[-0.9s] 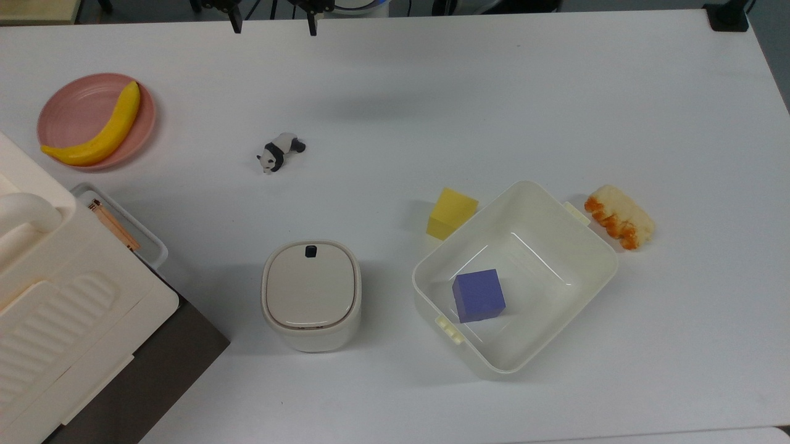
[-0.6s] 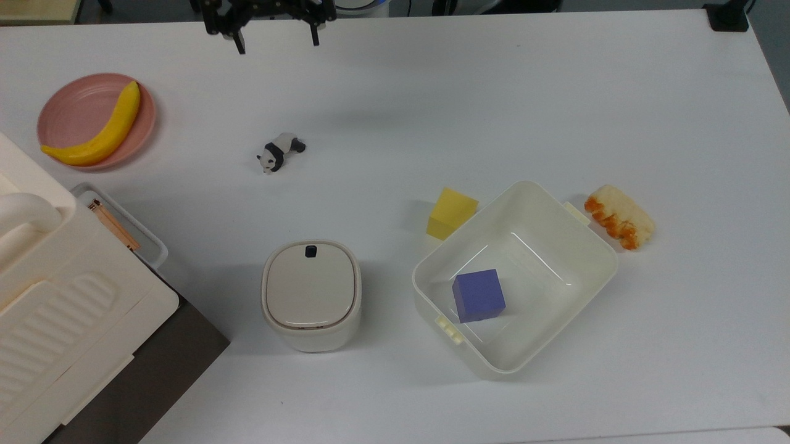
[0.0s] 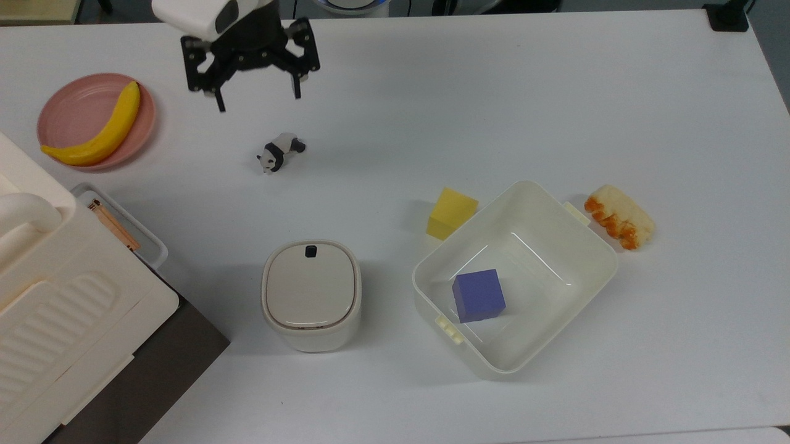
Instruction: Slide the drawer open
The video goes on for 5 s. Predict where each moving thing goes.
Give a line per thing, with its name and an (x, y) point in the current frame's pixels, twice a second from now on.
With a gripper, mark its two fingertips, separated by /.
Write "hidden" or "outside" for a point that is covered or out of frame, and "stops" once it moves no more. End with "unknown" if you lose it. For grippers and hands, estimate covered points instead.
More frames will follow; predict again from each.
wooden drawer with white handle: (62, 287) (62, 287) (62, 287) (62, 287) (64, 285) (69, 282) (95, 257) (127, 229) stops
gripper: (224, 107)/(293, 96) (158, 194)/(224, 179) (133, 212)/(183, 194) (128, 228)/(174, 212) (132, 227)/(142, 223) (135, 225)/(144, 222) (164, 202)/(173, 199) (199, 176)/(207, 173) (201, 171)/(238, 160) (229, 134)/(291, 125) (263, 82)/(328, 88)

